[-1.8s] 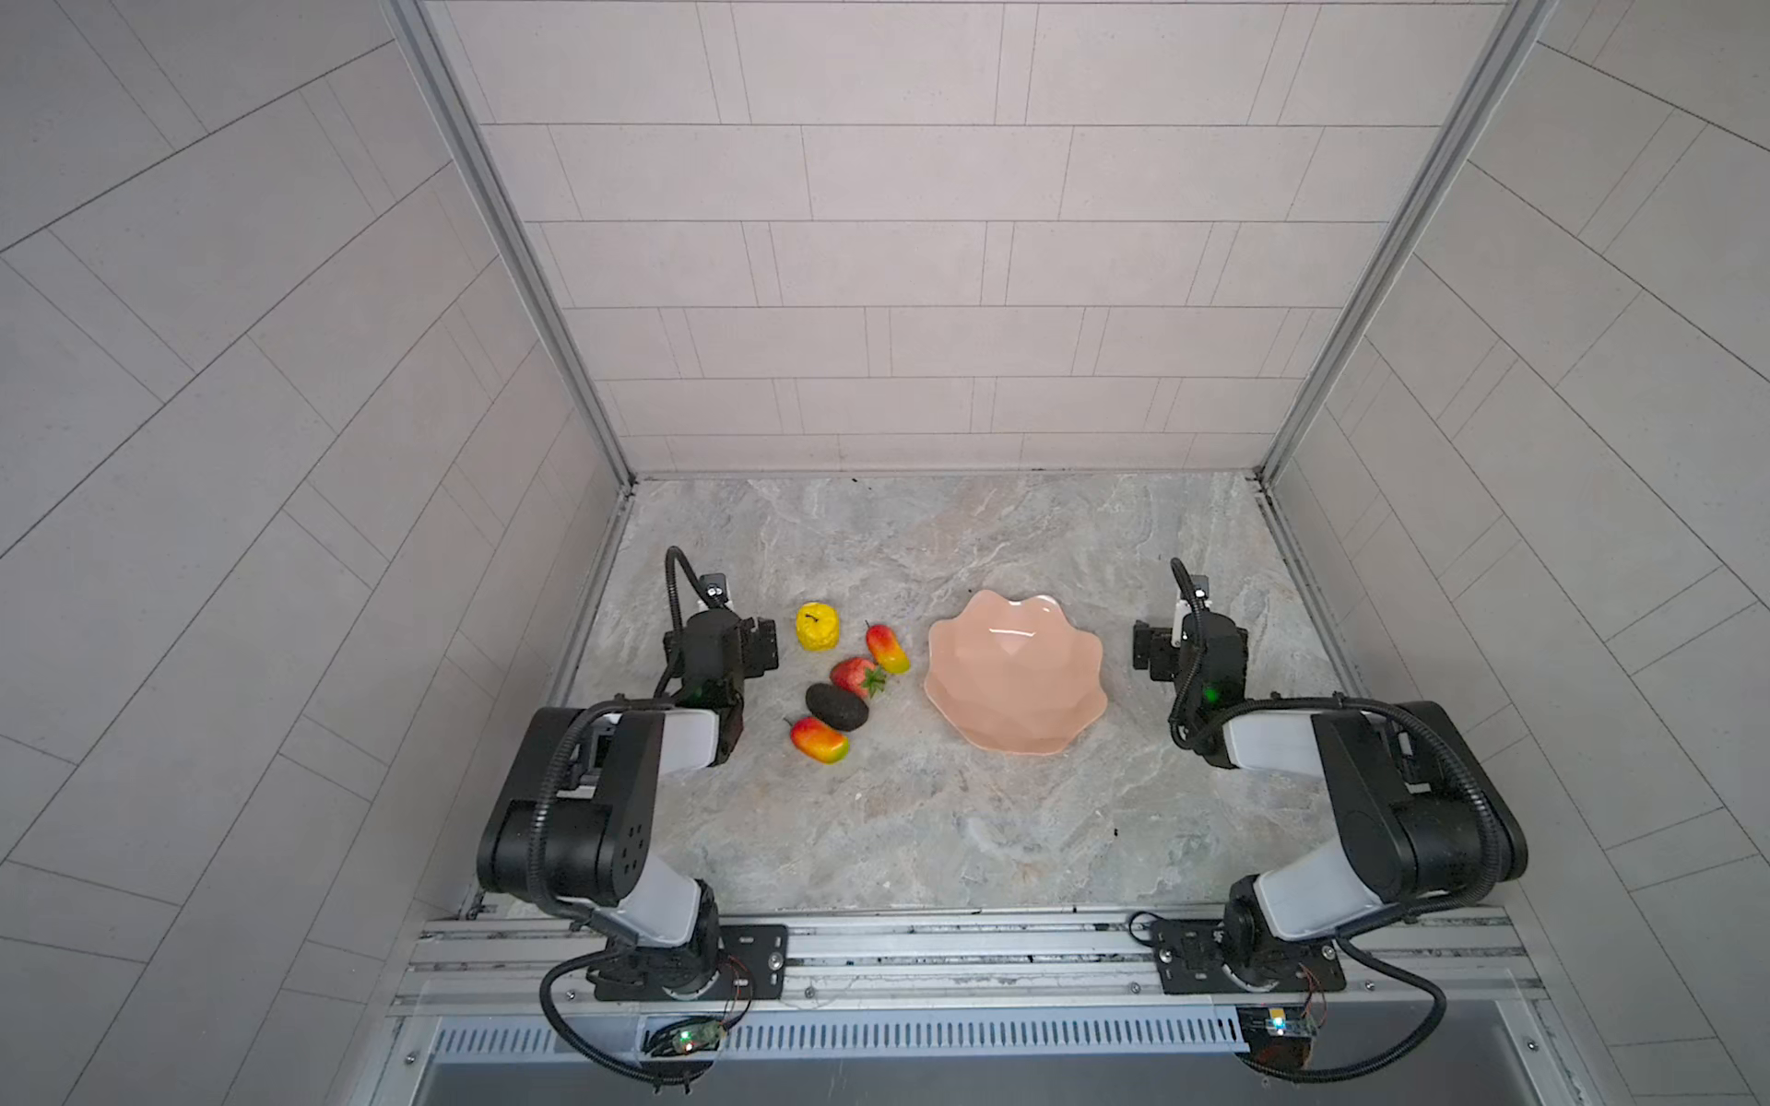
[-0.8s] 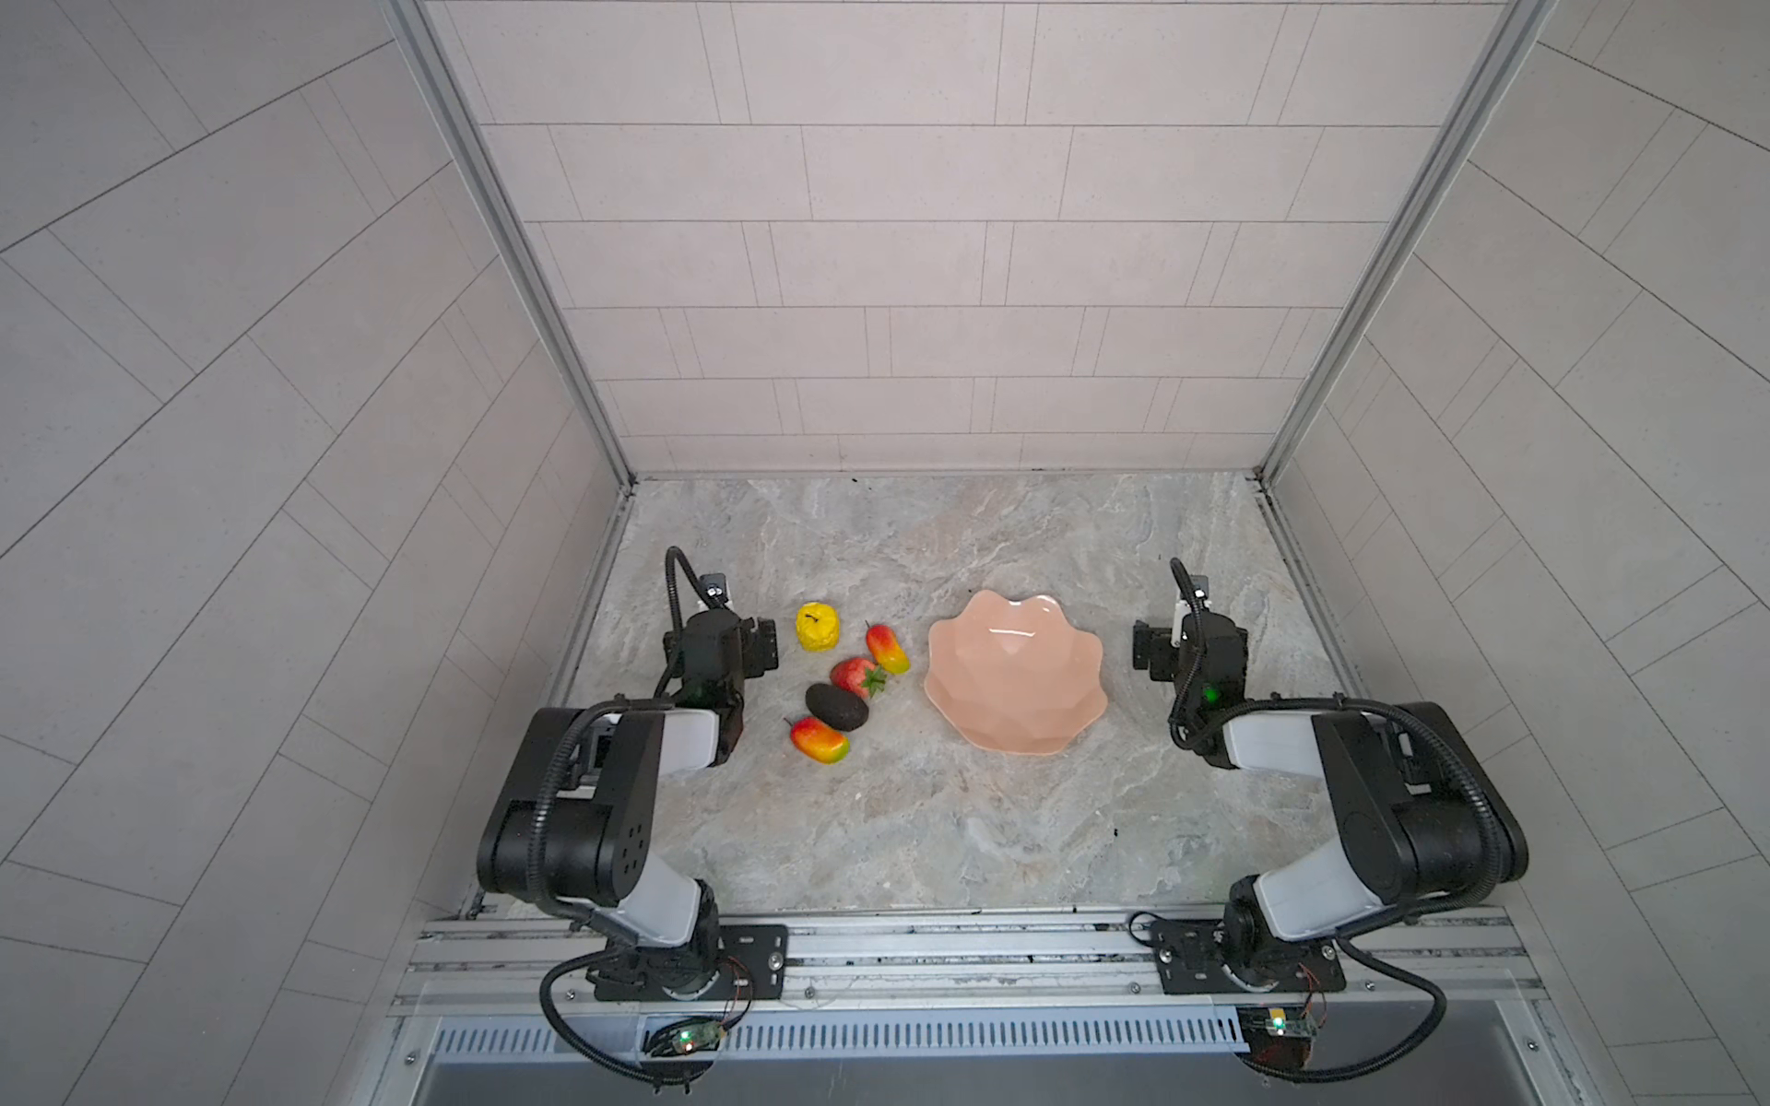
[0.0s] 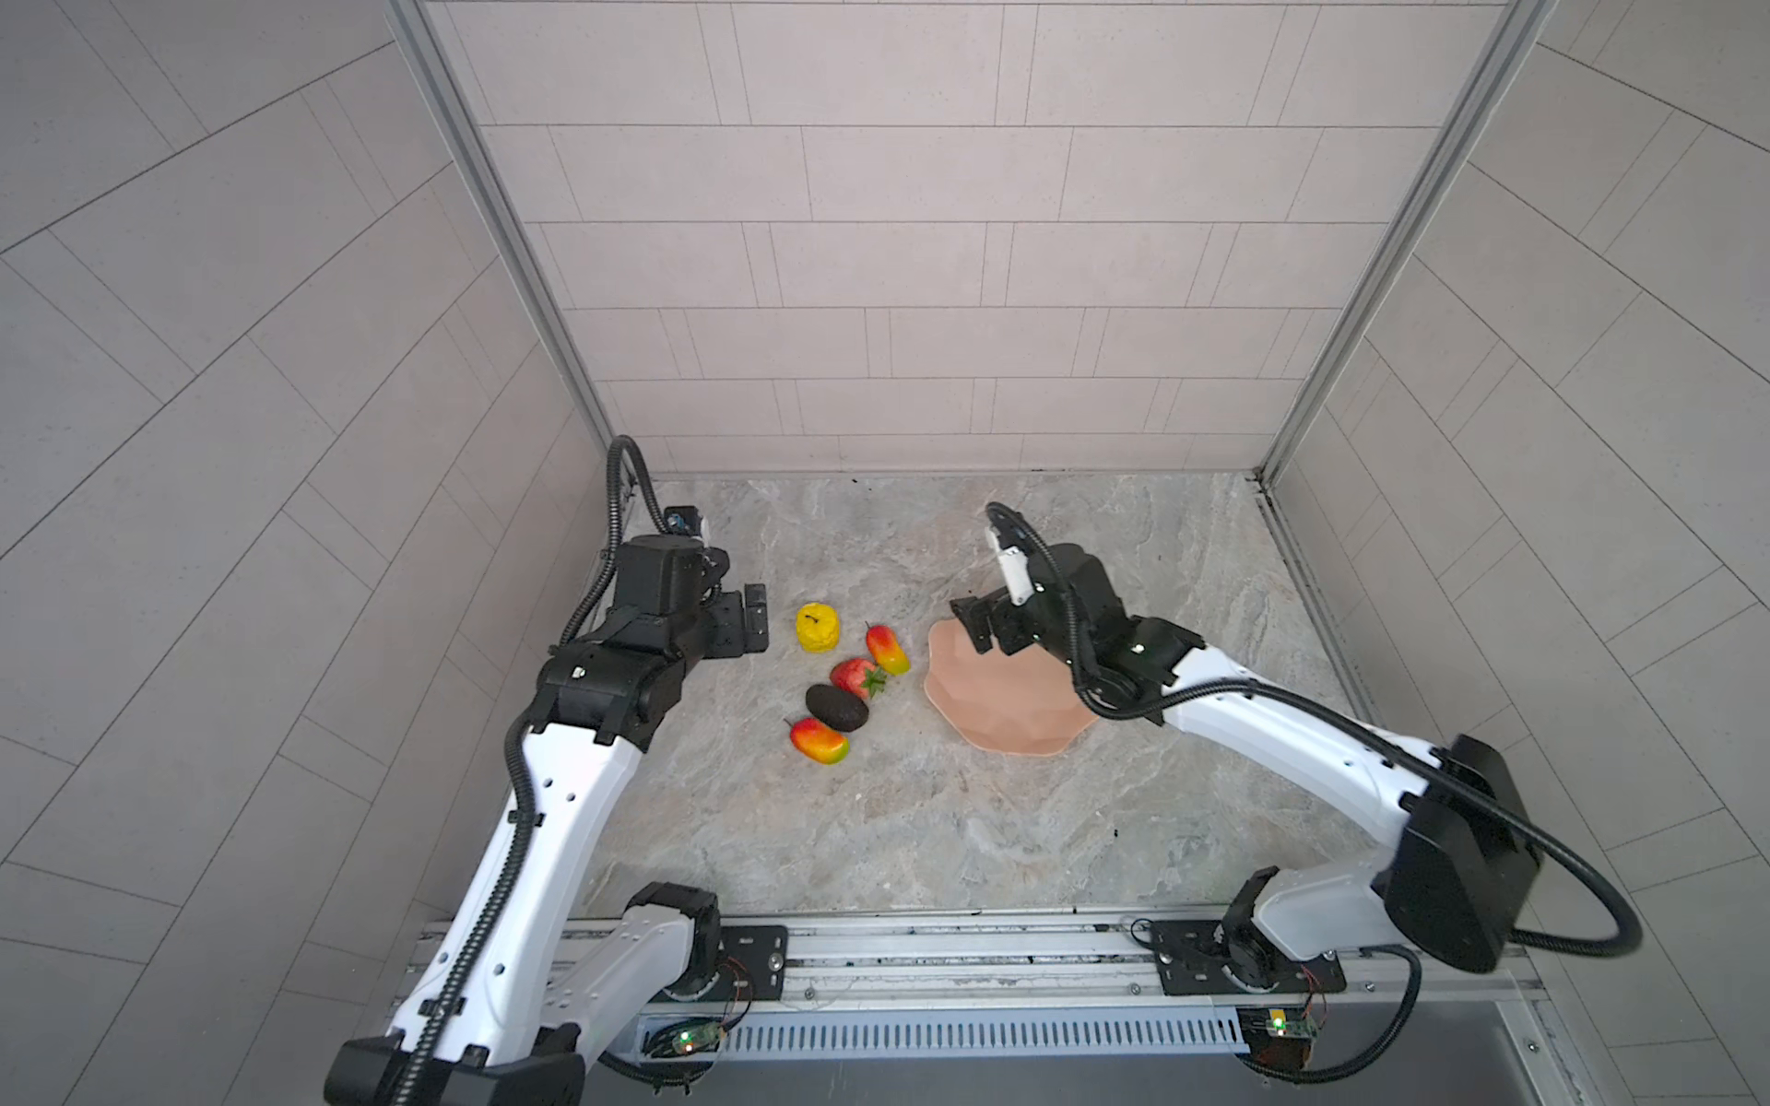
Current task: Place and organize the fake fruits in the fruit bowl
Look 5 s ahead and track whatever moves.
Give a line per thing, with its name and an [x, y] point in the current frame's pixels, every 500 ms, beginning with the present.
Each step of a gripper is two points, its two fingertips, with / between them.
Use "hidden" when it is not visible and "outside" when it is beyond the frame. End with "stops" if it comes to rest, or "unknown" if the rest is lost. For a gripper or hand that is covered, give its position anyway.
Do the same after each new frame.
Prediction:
yellow apple: [816, 625] hidden hidden hidden [910, 589] hidden hidden hidden hidden hidden [1007, 666]
left gripper: [650, 592]/[758, 586] [657, 631]/[763, 628] [661, 652]/[766, 649] stops
right gripper: [954, 606]/[1045, 572] [835, 626]/[911, 589] [785, 634]/[849, 603] [796, 633]/[843, 610] [857, 615]/[898, 589] [952, 651]/[994, 625] [987, 675]/[1028, 652] [977, 680]/[1039, 645] [905, 676]/[973, 633] [840, 720]/[896, 668] [799, 760]/[840, 705]

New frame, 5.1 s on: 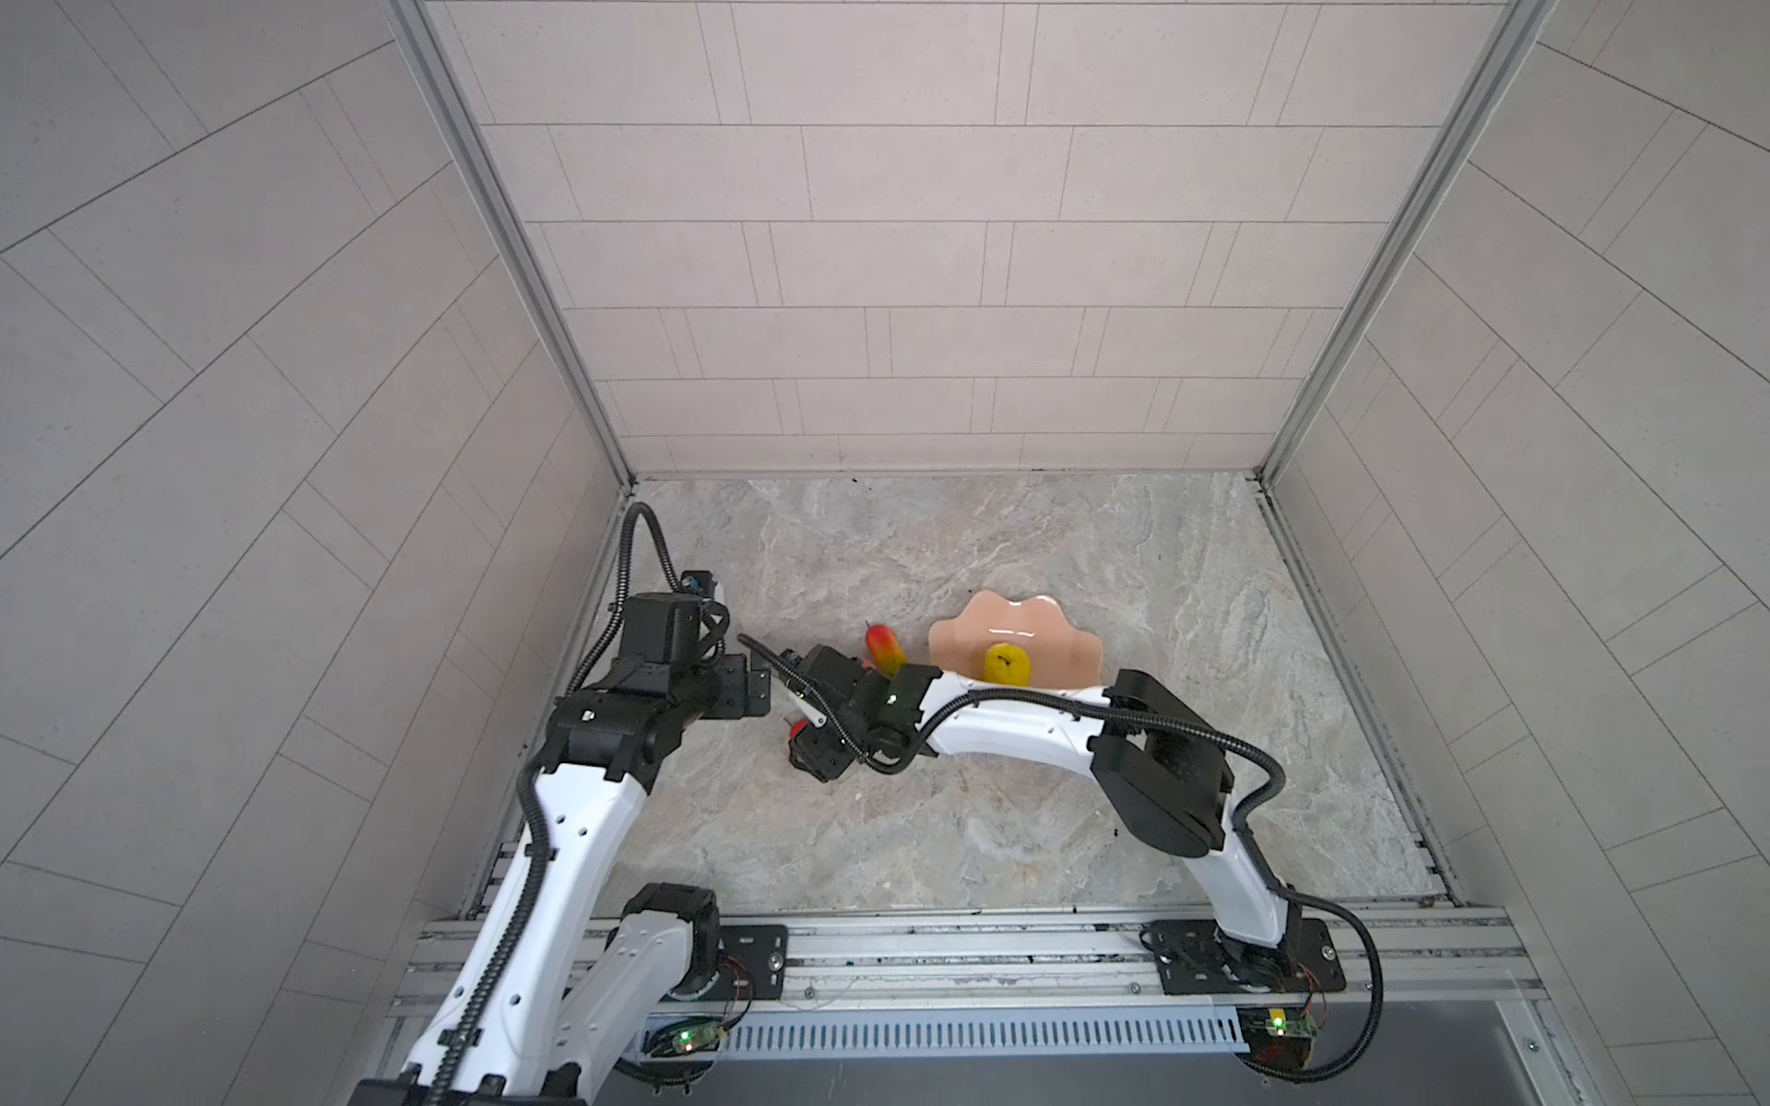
red-yellow mango: [819, 738] [813, 741] [860, 735] [868, 728] [834, 693] [885, 677] hidden hidden hidden [1048, 672] [1048, 672]
left gripper: [661, 655]/[766, 653] [661, 655]/[766, 653] [691, 647]/[794, 658] [699, 643]/[799, 656] [661, 650]/[766, 648] [660, 653]/[765, 651] [655, 657]/[762, 656] [649, 659]/[757, 659] stops
right gripper: [799, 760]/[838, 708] [805, 760]/[830, 719] [852, 758]/[877, 716] [857, 747]/[882, 706] [824, 712]/[851, 674] [898, 692]/[927, 657] [1005, 668]/[1043, 650] [1039, 662]/[1080, 652] [1034, 664]/[1077, 657] [1009, 660]/[1069, 645] [894, 697]/[950, 665]

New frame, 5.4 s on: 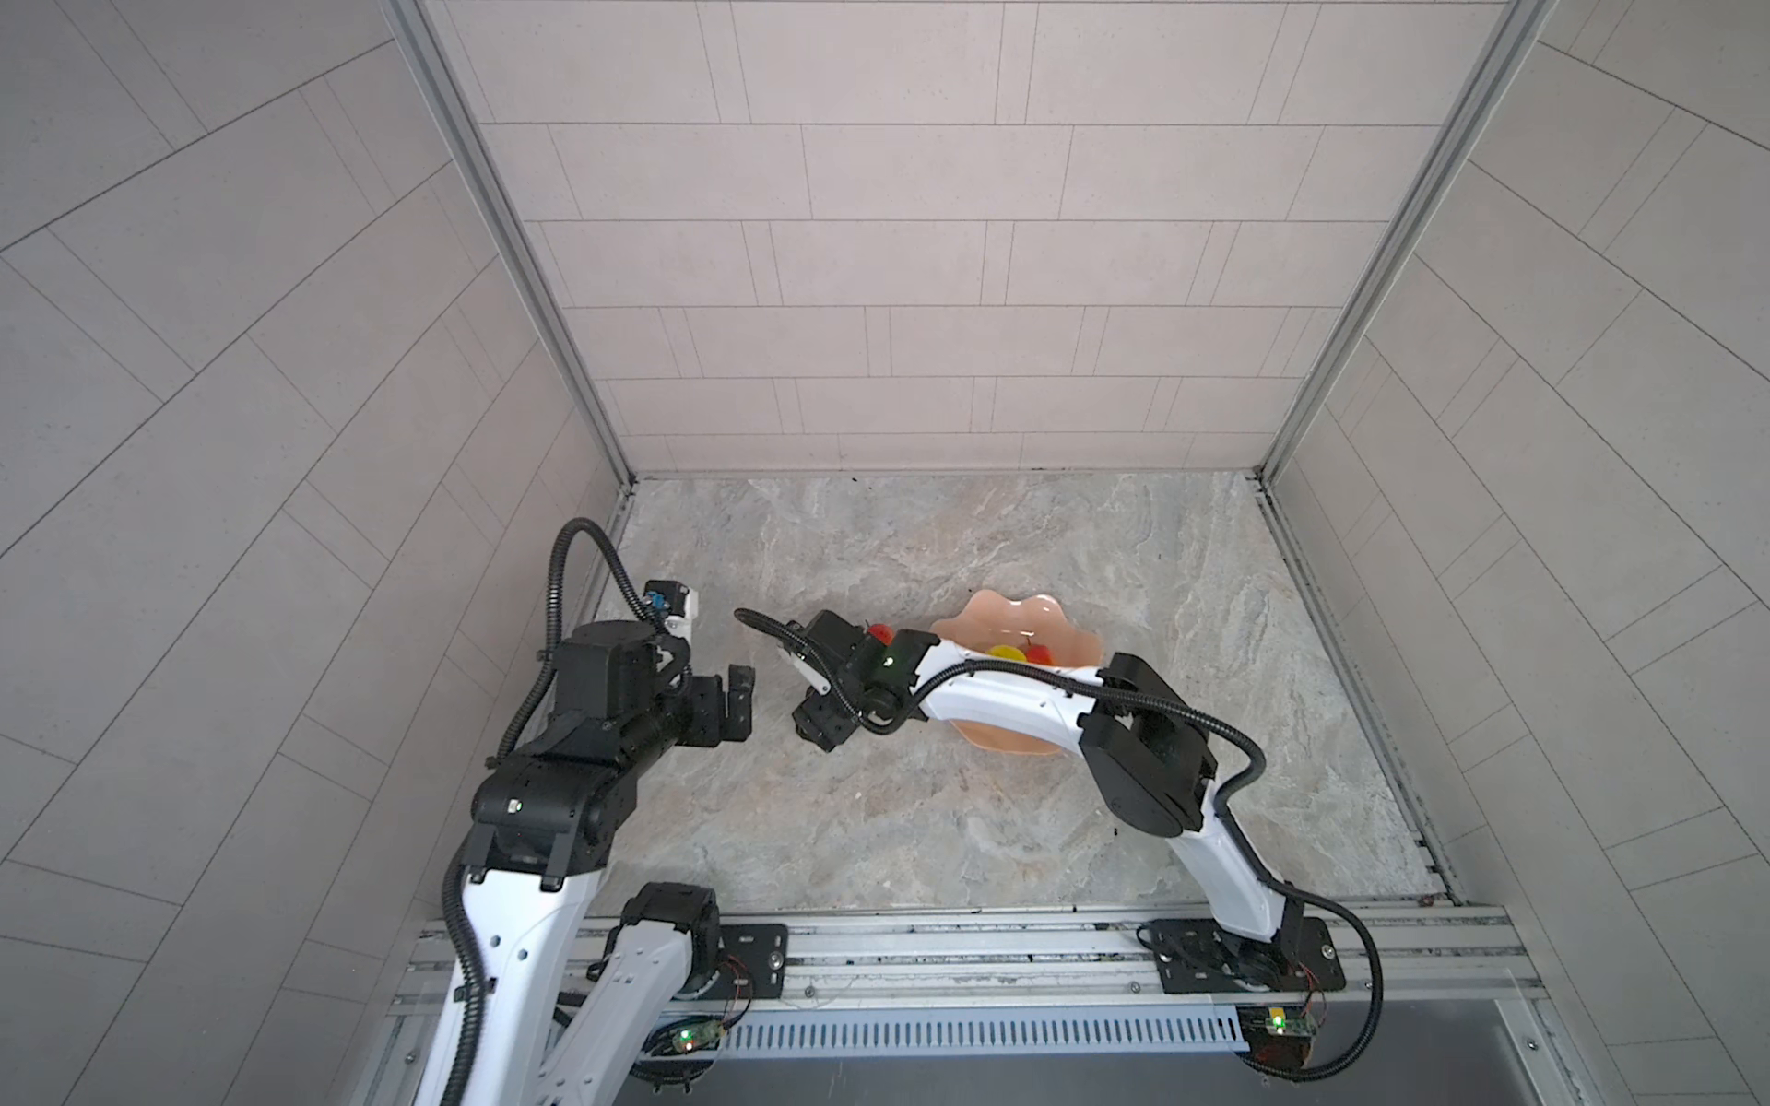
dark avocado: [835, 705] [896, 705] [958, 705] [1006, 704] stops
red strawberry: hidden hidden hidden [857, 677] [857, 677] [857, 677] hidden hidden hidden [857, 677] [893, 642]
right gripper: [802, 727]/[855, 680] [870, 724]/[915, 681] [938, 721]/[975, 682] [992, 719]/[1023, 683] [989, 718]/[1019, 680] [985, 716]/[1016, 678] [937, 709]/[973, 668] [878, 701]/[921, 656] [832, 694]/[880, 650] [844, 691]/[871, 658] [888, 661]/[915, 625]

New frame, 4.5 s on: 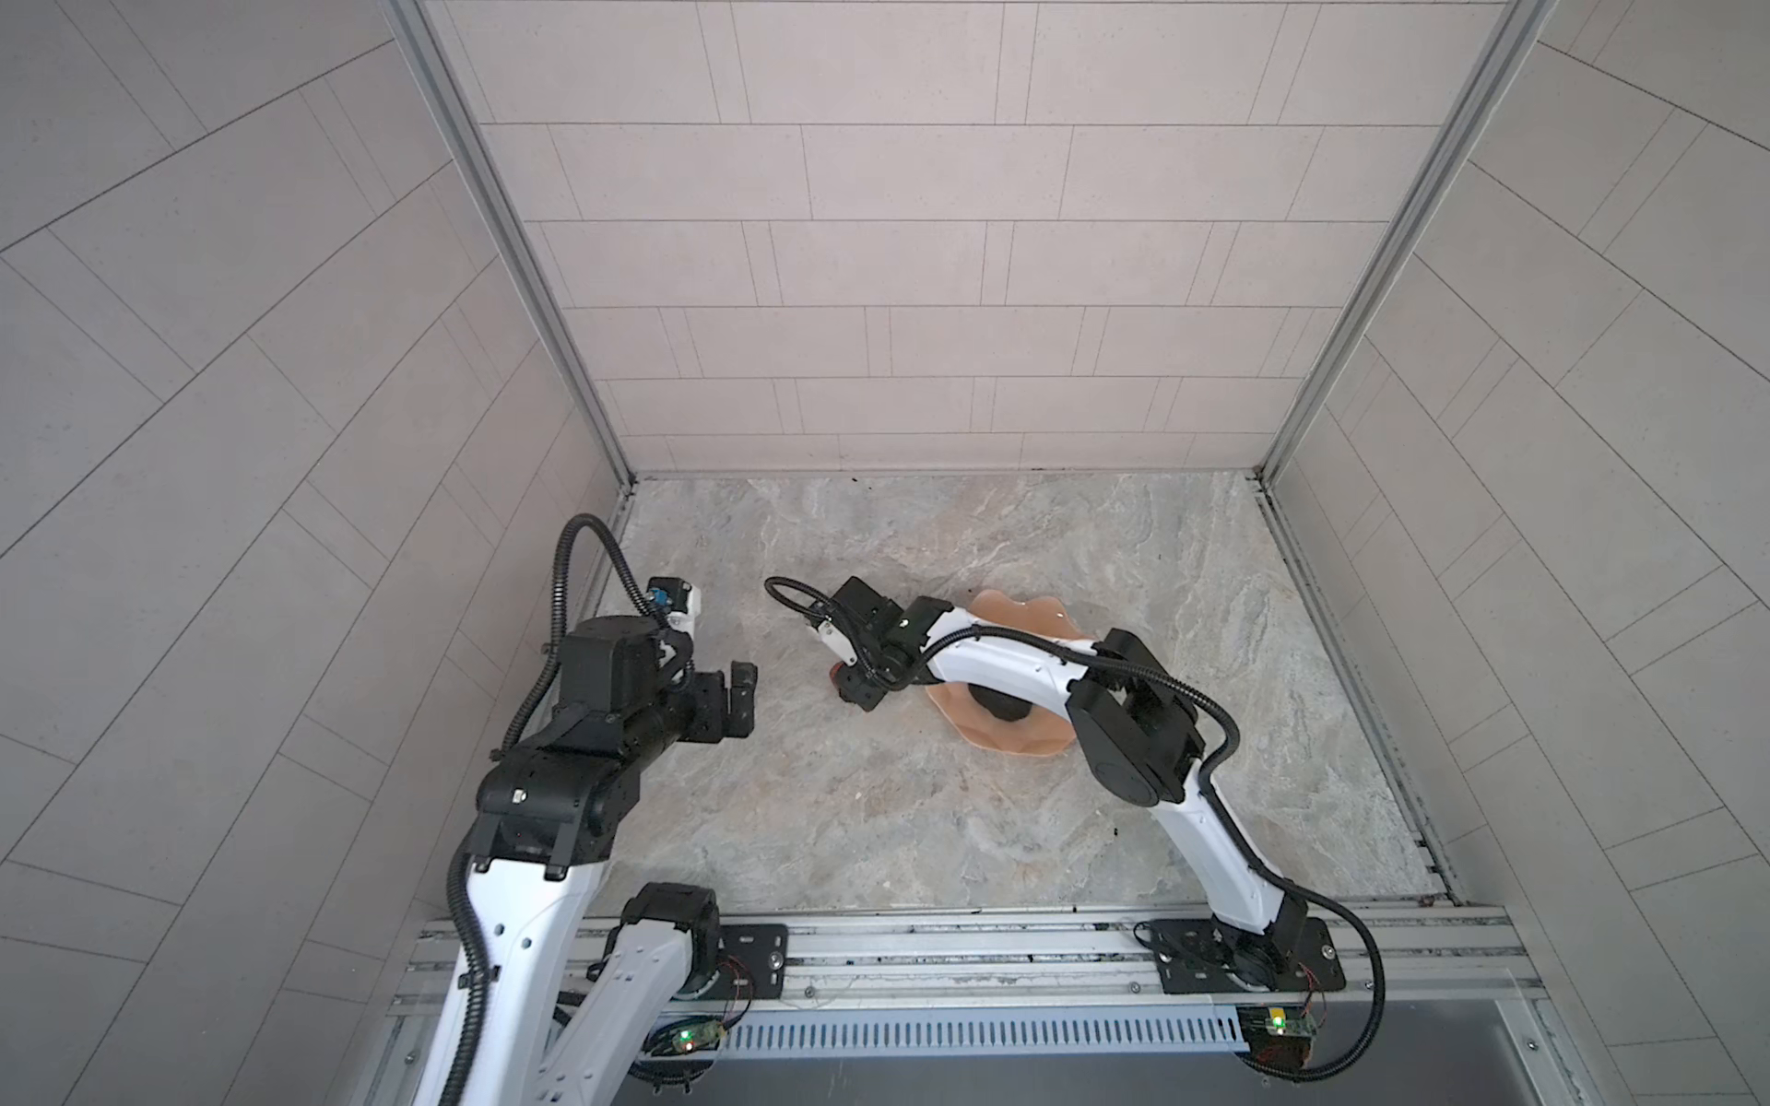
red strawberry: [857, 677] [893, 641] [957, 666] [958, 672] stops
right gripper: [844, 691]/[871, 658] [888, 661]/[915, 625] [943, 683]/[973, 647] [921, 675]/[960, 635] [900, 667]/[946, 623] [871, 661]/[925, 615] [845, 658]/[902, 620] [860, 655]/[910, 629] [890, 632]/[931, 610] [936, 614]/[975, 595] [946, 621]/[997, 604]

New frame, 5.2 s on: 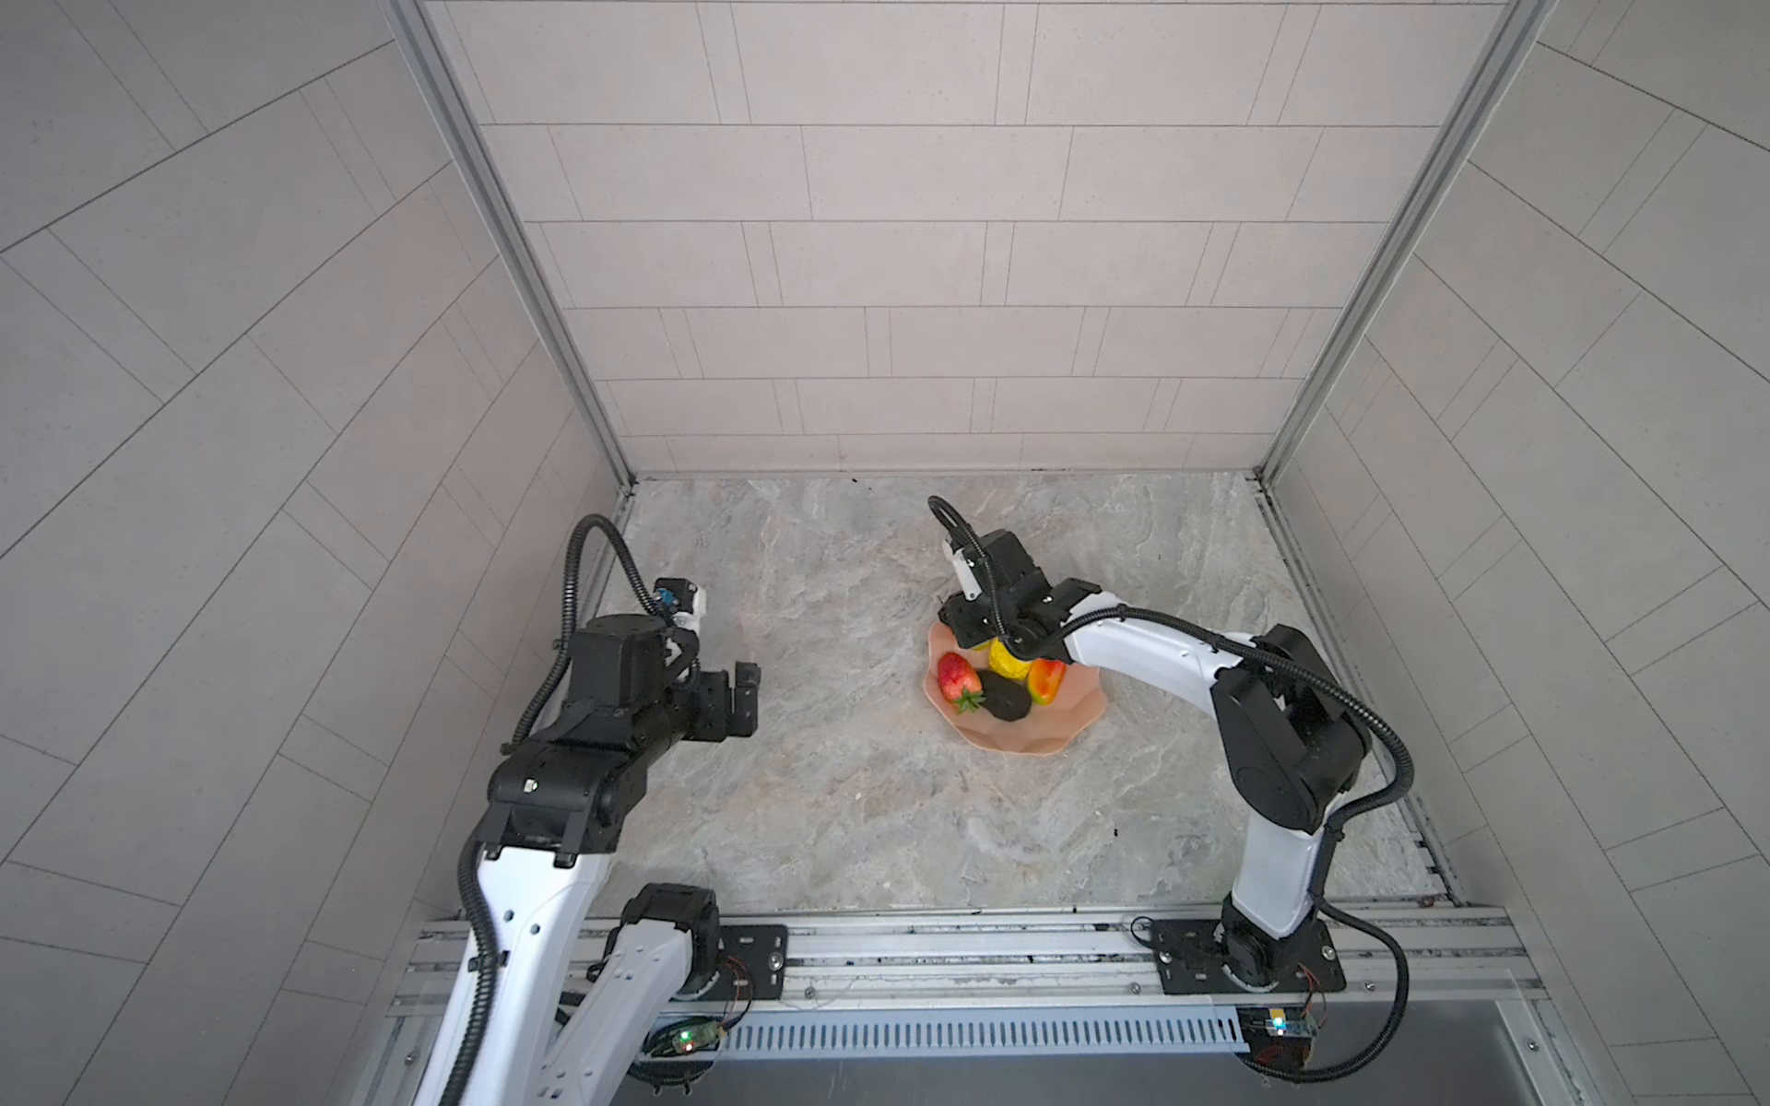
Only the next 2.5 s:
left gripper: [642, 664]/[752, 664] [642, 650]/[751, 647] [642, 636]/[750, 631] [639, 664]/[747, 643] [668, 652]/[767, 636] [670, 640]/[769, 627]
right gripper: [943, 622]/[1001, 606] [977, 618]/[1049, 602] [1011, 615]/[1097, 598] [1131, 651]/[1239, 653] [1143, 641]/[1248, 649] [1142, 629]/[1244, 638]

